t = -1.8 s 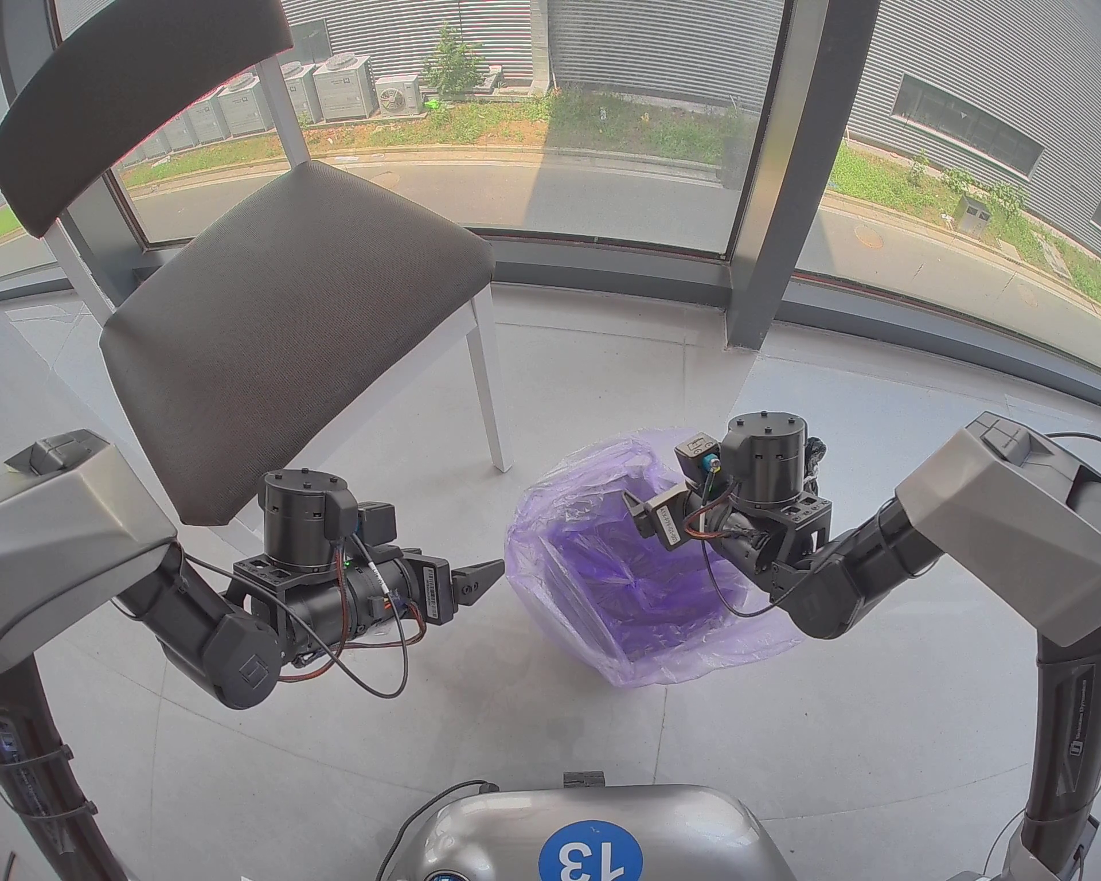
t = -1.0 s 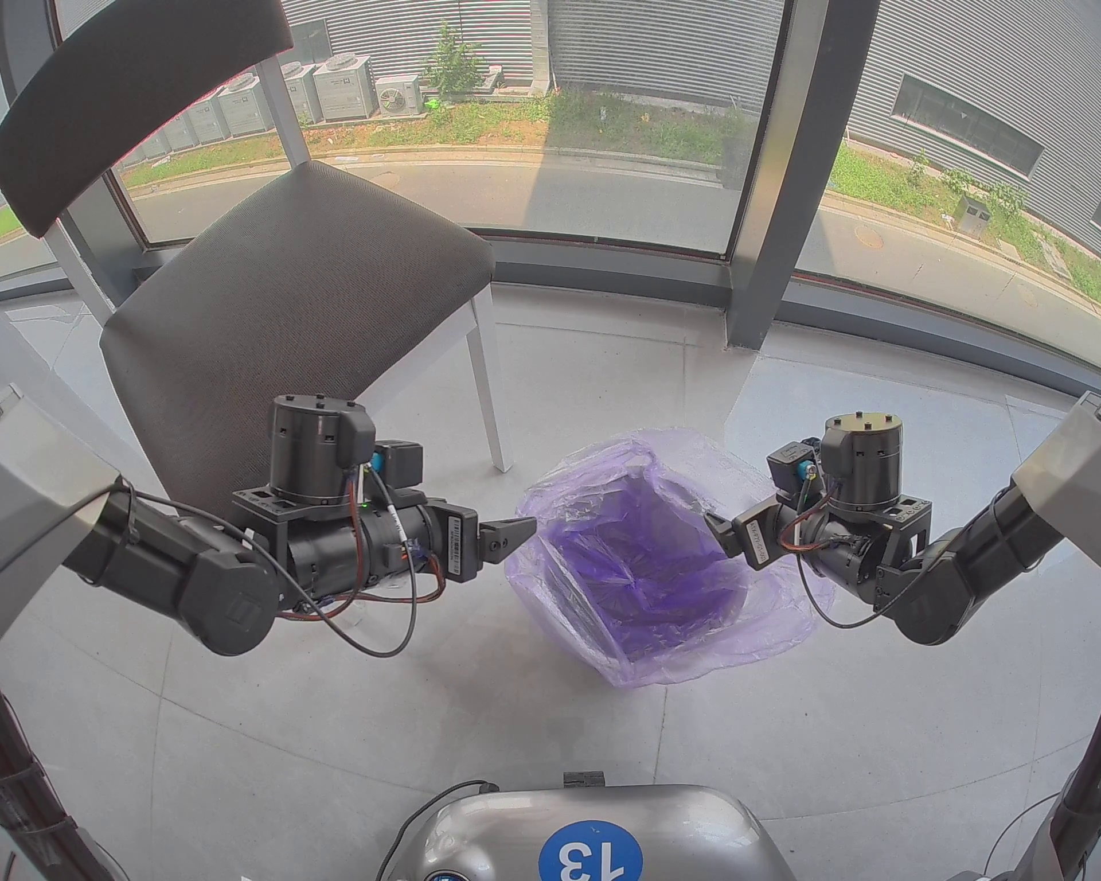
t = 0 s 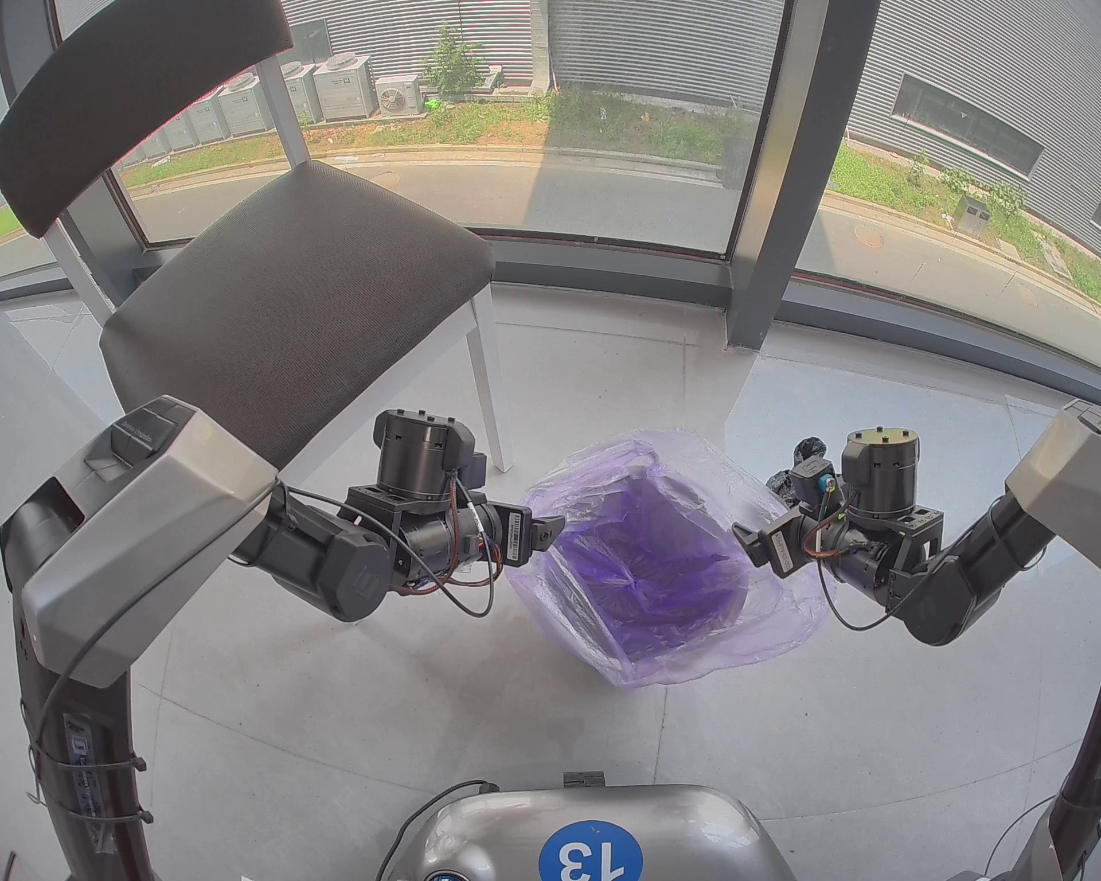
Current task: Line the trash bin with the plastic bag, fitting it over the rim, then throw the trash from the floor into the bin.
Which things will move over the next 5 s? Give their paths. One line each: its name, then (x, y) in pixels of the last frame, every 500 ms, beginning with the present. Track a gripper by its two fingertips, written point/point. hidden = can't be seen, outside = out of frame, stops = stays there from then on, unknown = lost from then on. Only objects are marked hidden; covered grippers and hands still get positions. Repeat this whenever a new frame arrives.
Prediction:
robot's left gripper: (481, 511)/(562, 527) (475, 501)/(556, 515) (463, 492)/(541, 503) (460, 472)/(537, 481) (458, 488)/(534, 497) (456, 503)/(531, 513) (440, 501)/(519, 512) (443, 538)/(522, 553) (444, 551)/(522, 566) (448, 559)/(520, 574) (443, 568)/(511, 583)
robot's right gripper: (731, 529)/(804, 484) (712, 553)/(786, 502) (738, 522)/(810, 480) (739, 495)/(809, 462) (743, 502)/(813, 470) (742, 503)/(810, 471) (759, 504)/(830, 468) (786, 561)/(856, 520) (772, 584)/(841, 546) (758, 609)/(823, 572) (756, 599)/(819, 568)

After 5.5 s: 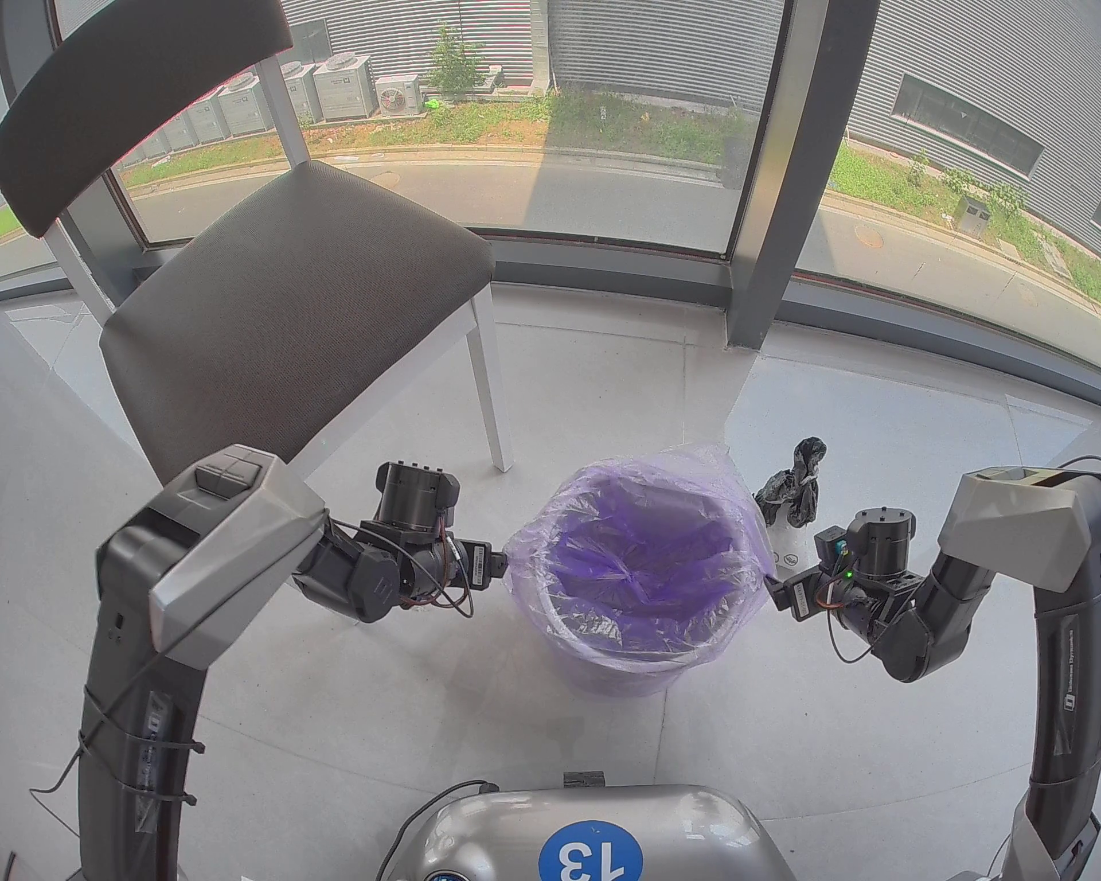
robot's left gripper: (434, 547)/(507, 558) (421, 530)/(502, 542) (398, 522)/(489, 528) (344, 499)/(446, 503) (297, 503)/(396, 508) (289, 505)/(387, 510) (292, 509)/(390, 515) (304, 522)/(402, 531) (313, 532)/(410, 543) stops
robot's right gripper: (769, 572)/(834, 542) (795, 555)/(865, 521) (719, 505)/(796, 473) (675, 495)/(751, 465) (680, 472)/(755, 450) (687, 465)/(763, 447) (694, 453)/(766, 443) (699, 467)/(768, 471) (698, 478)/(766, 487) (698, 480)/(766, 490) (748, 472)/(751, 472)

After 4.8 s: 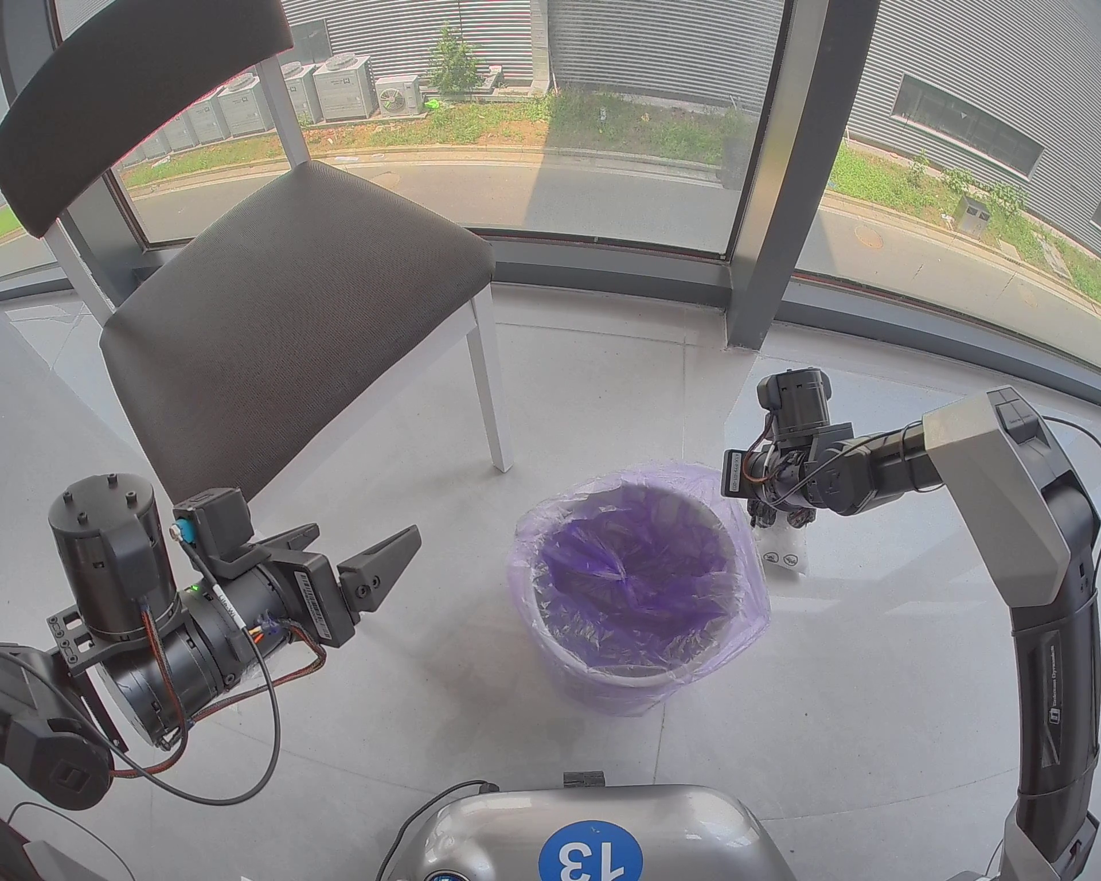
robot's left gripper: (320, 535)/(417, 544) (326, 542)/(422, 554) (387, 562)/(483, 584) (450, 548)/(540, 571) (502, 511)/(588, 535) (520, 495)/(598, 528) (492, 479)/(572, 505) (475, 464)/(557, 485) (468, 492)/(550, 504) (453, 506)/(532, 512) (449, 530)/(525, 522)
robot's right gripper: (735, 475)/(752, 477) (757, 467)/(761, 467) (795, 504)/(800, 504) (817, 501)/(895, 489) (867, 507)/(950, 481) (879, 495)/(960, 471) (881, 496)/(962, 470) (880, 502)/(960, 475) (881, 505)/(960, 477) stops

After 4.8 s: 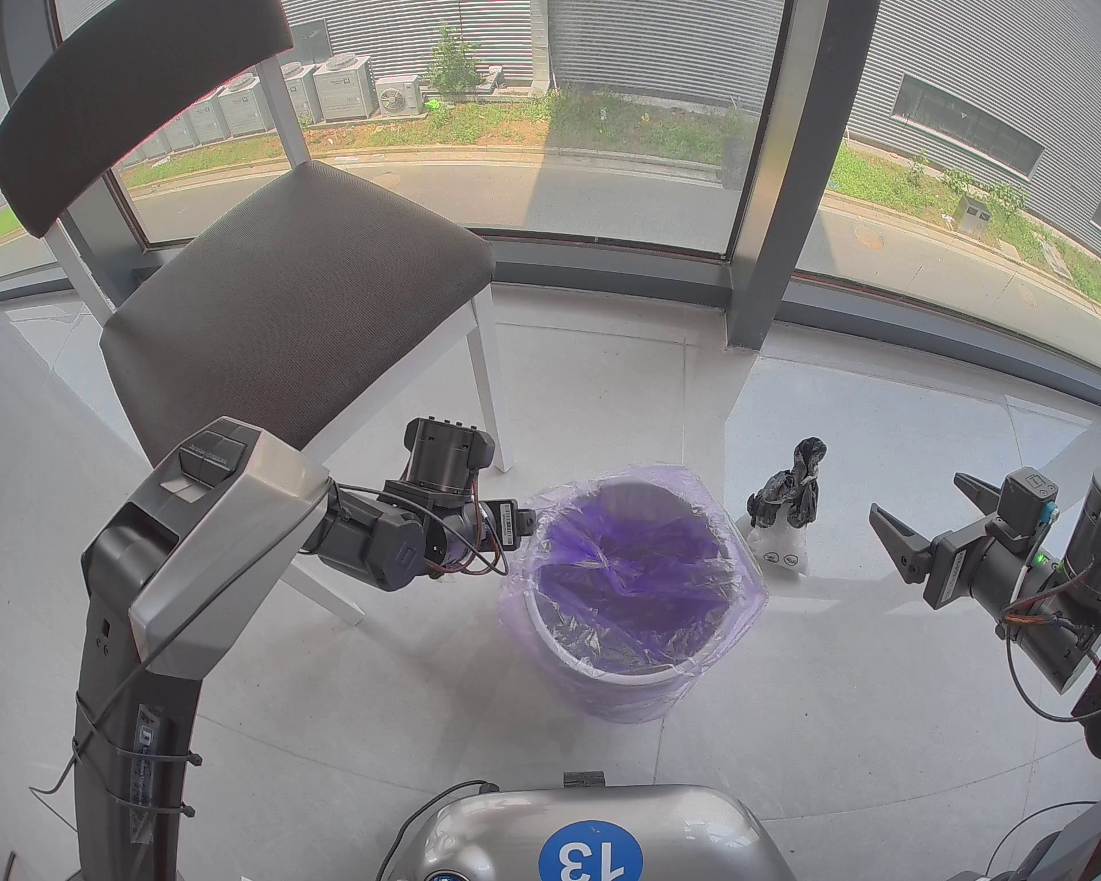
robot's left gripper: (455, 524)/(533, 522) (433, 518)/(510, 508) (422, 536)/(501, 526) (437, 565)/(512, 558) (459, 582)/(528, 576) (420, 579)/(487, 564) (436, 625)/(505, 630) (468, 624)/(537, 630) (458, 635)/(523, 639) (405, 617)/(473, 624) (416, 556)/(495, 576)
robot's right gripper: (877, 509)/(957, 481) (874, 513)/(954, 485) (874, 518)/(954, 488) (876, 522)/(955, 492) (879, 525)/(956, 497) (875, 537)/(952, 508) (872, 545)/(949, 514) (871, 547)/(948, 517) (861, 563)/(938, 533) (861, 566)/(937, 536) (881, 557)/(951, 531)

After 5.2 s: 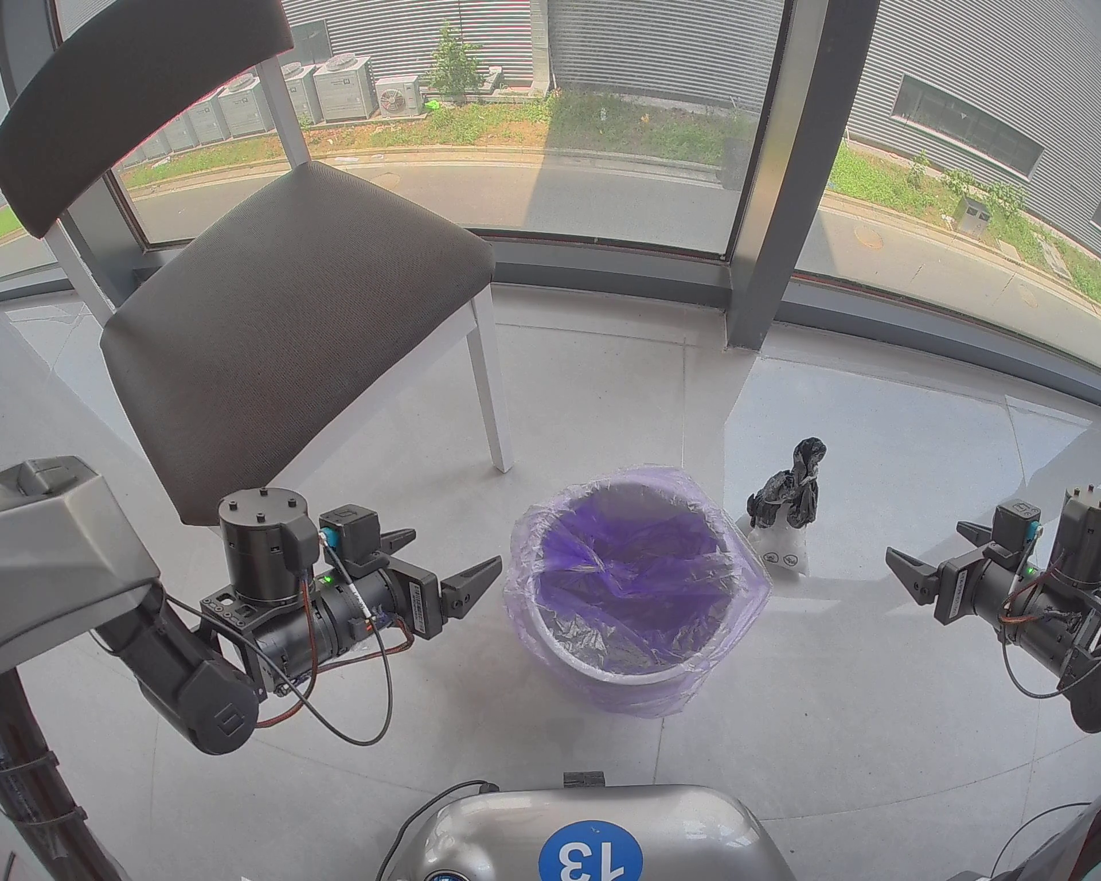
robot's left gripper: (416, 533)/(499, 565) (438, 460)/(535, 507) (316, 370)/(415, 401) (128, 334)/(206, 332) (94, 331)/(169, 323) (97, 335)/(173, 331) (105, 364)/(184, 369) (104, 374)/(184, 383) (102, 383)/(182, 394) (98, 391)/(178, 403) (96, 389)/(176, 401)
robot's right gripper: (893, 550)/(960, 528) (907, 543)/(969, 527) (904, 474)/(969, 458) (874, 367)/(931, 376) (862, 390)/(913, 402) (840, 435)/(890, 446) (813, 460)/(860, 473) (790, 466)/(836, 478) (784, 469)/(828, 483) (776, 478)/(821, 492) (783, 483)/(814, 493)

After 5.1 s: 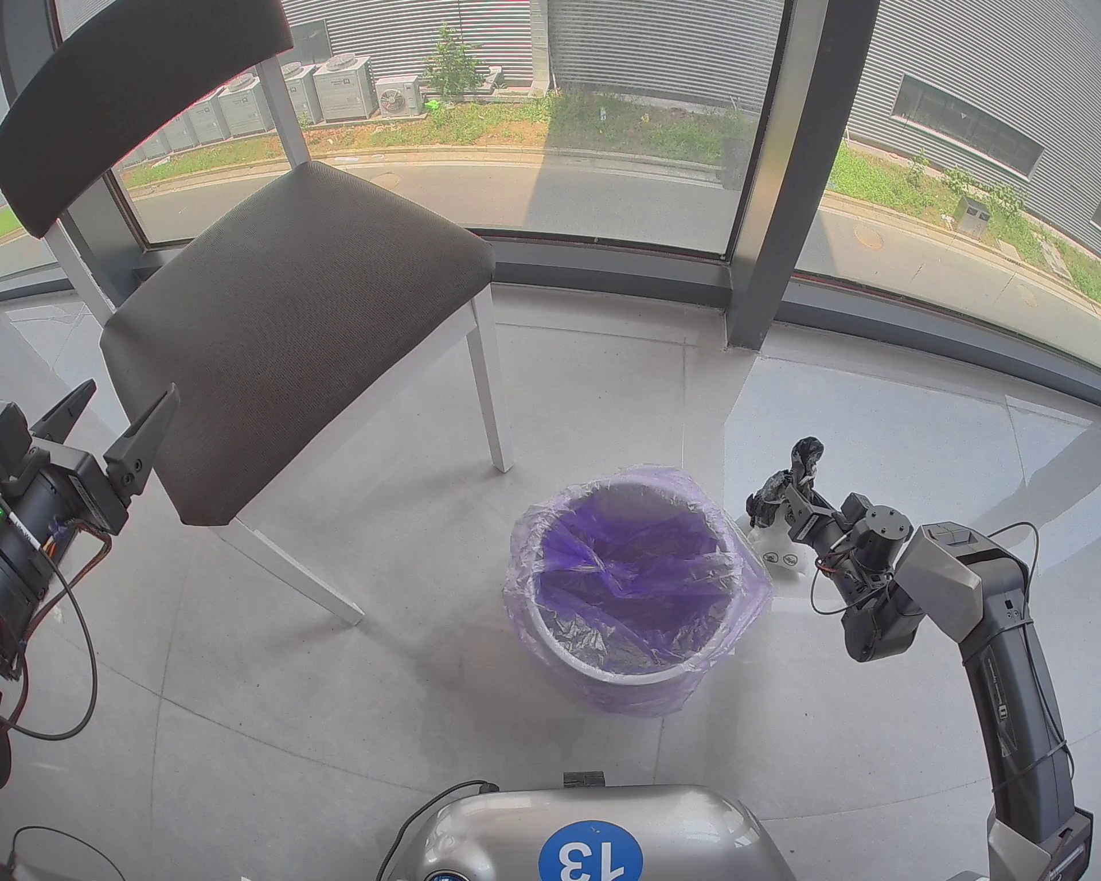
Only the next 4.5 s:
crumpled black and white trash: (784, 511) (783, 511) (796, 491) (820, 441) (845, 379) (755, 408) (683, 487) (633, 533) (614, 532) (604, 549)
robot's left gripper: (94, 388)/(174, 400) (89, 388)/(168, 400) (90, 390)/(169, 402) (96, 396)/(176, 412) (143, 399)/(231, 432) (196, 443)/(296, 525) (212, 479)/(308, 571) (223, 475)/(317, 557) (228, 481)/(323, 563) (229, 484)/(324, 566)
robot's right gripper: (793, 487)/(805, 490) (798, 488)/(800, 489) (808, 485)/(810, 485) (860, 398)/(863, 399) (859, 364)/(861, 363) (774, 405)/(777, 403) (699, 479)/(703, 476) (647, 524)/(651, 522) (623, 518)/(627, 517) (621, 540)/(624, 540)

